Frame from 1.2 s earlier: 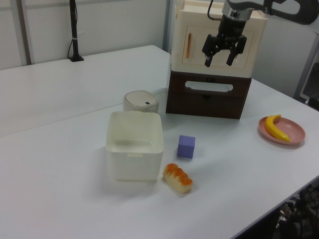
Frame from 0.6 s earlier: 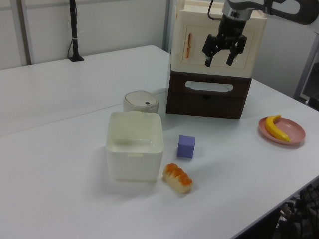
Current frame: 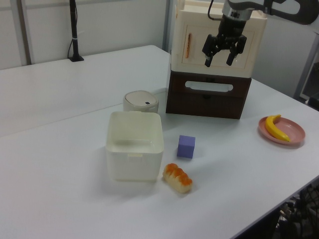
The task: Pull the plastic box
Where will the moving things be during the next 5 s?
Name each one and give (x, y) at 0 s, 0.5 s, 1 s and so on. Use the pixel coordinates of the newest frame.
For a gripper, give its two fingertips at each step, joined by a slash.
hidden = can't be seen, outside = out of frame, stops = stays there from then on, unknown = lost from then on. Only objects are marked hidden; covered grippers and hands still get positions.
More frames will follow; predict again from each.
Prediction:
white plastic box: (135, 145) (135, 145) (135, 145) (135, 145) (135, 145) (135, 145) (135, 145) (135, 145) (139, 146) (147, 146) (155, 145)
toy bread roll: (177, 178) (177, 178) (177, 178) (177, 178) (177, 178) (177, 178) (177, 178) (177, 178) (179, 179) (185, 181) (189, 182)
gripper: (228, 65)/(208, 66) (227, 66)/(207, 68) (221, 72)/(207, 77) (196, 84)/(195, 94) (163, 105)/(165, 118) (159, 117)/(161, 130) (153, 123)/(156, 137) (151, 131)/(156, 145) (158, 132)/(162, 146) (166, 131)/(171, 145) (179, 129)/(183, 143)

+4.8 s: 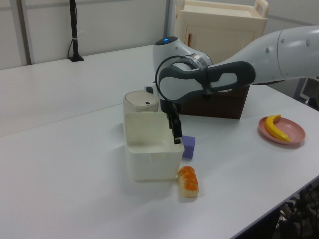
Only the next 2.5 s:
white plastic box: (153, 146) (159, 145) stops
gripper: (173, 129)/(177, 143) (181, 128)/(185, 142) (172, 110)/(165, 125) (191, 87)/(171, 96) (224, 69)/(201, 71) (228, 68)/(206, 68)

